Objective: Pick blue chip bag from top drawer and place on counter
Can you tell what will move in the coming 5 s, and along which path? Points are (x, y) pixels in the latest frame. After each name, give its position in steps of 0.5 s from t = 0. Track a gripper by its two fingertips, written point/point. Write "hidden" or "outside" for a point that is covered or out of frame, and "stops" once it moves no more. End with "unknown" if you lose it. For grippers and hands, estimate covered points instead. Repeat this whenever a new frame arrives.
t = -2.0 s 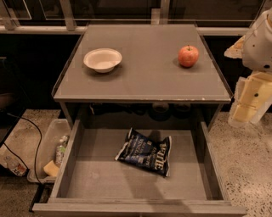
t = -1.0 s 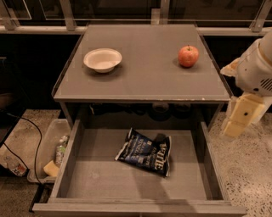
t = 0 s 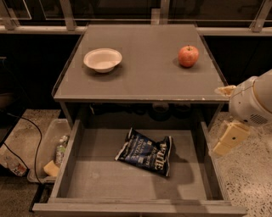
robot gripper: (212, 155)/(215, 91) (188, 163)/(194, 106) (174, 168)/(181, 117) (167, 170)/(174, 123) (159, 172)/(167, 125) (150, 173)/(159, 129) (146, 175)/(155, 133) (144, 168)/(152, 138) (144, 160)/(149, 145) (144, 157)/(150, 145) (146, 157)/(151, 146)

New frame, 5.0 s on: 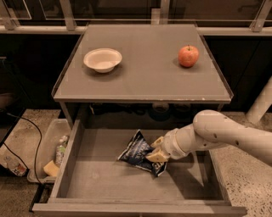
blue chip bag: (144, 154) (150, 145) (157, 126) (161, 108) (159, 89) (154, 70) (145, 48) (142, 35) (143, 47) (145, 53) (143, 60)
robot gripper: (146, 157)/(151, 146) (152, 147)/(157, 137) (162, 128)/(165, 117) (165, 110)/(169, 98) (163, 91)/(168, 79) (158, 73)/(163, 61) (148, 50)/(155, 39) (146, 37)/(153, 27) (146, 50)/(153, 39) (147, 54)/(154, 44) (147, 60)/(155, 44)

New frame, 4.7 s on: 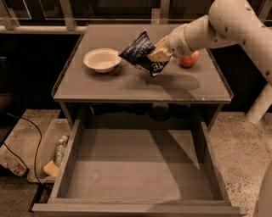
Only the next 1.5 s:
blue chip bag: (145, 54) (142, 63) (139, 71) (137, 77)
robot gripper: (147, 56)/(154, 46) (146, 62)/(155, 43) (145, 68)/(157, 40) (144, 72)/(158, 37)

